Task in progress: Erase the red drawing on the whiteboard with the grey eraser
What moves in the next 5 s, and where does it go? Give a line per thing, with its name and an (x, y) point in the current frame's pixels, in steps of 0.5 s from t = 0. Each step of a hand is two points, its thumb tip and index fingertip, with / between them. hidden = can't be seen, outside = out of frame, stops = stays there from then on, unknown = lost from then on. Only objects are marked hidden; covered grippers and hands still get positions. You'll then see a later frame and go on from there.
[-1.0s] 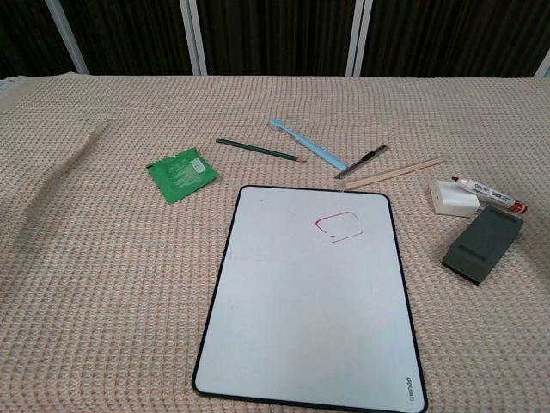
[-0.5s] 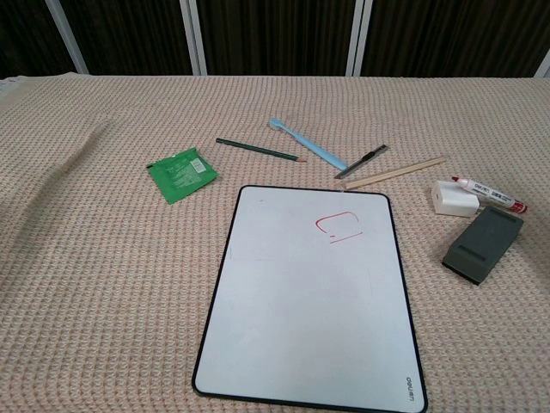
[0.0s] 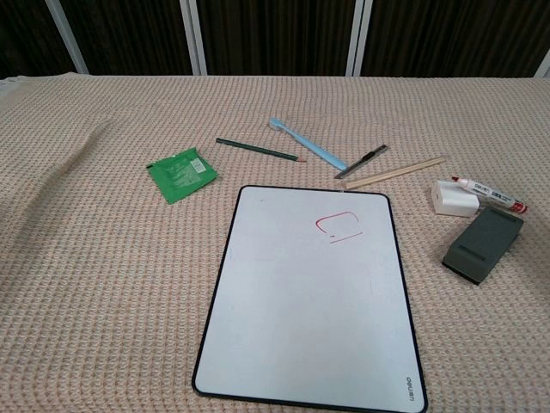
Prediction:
grey eraser: (483, 244) (483, 244) (483, 244) (483, 244) (483, 244) (482, 244) (479, 239) (459, 224) (382, 191) (320, 185) (305, 196)
five-fingered robot hand: outside (548, 211)/(501, 133) (535, 241)/(463, 167) (519, 260)/(445, 206) (508, 262)/(446, 222) (496, 266)/(440, 232) (489, 258)/(448, 234) (467, 242)/(430, 218) (386, 207)/(353, 182) (319, 201)/(291, 176) (299, 211)/(277, 185)

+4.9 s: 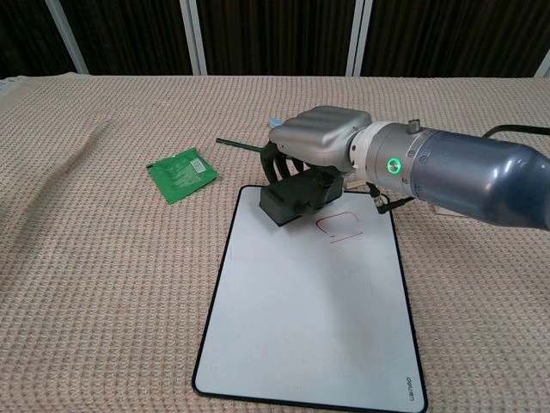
grey eraser: (302, 194) (316, 203) (335, 219) (358, 233) (365, 206) (385, 173) (462, 151) (495, 197) (496, 224) (492, 233) (496, 240)
five-fingered robot hand: (296, 209)/(274, 183) (311, 219)/(289, 194) (333, 235)/(308, 208) (358, 251)/(330, 223) (362, 222)/(338, 195) (381, 189)/(358, 161) (459, 167)/(434, 136) (493, 214)/(466, 181) (490, 241)/(467, 207) (480, 248)/(463, 214) (503, 259)/(448, 167)

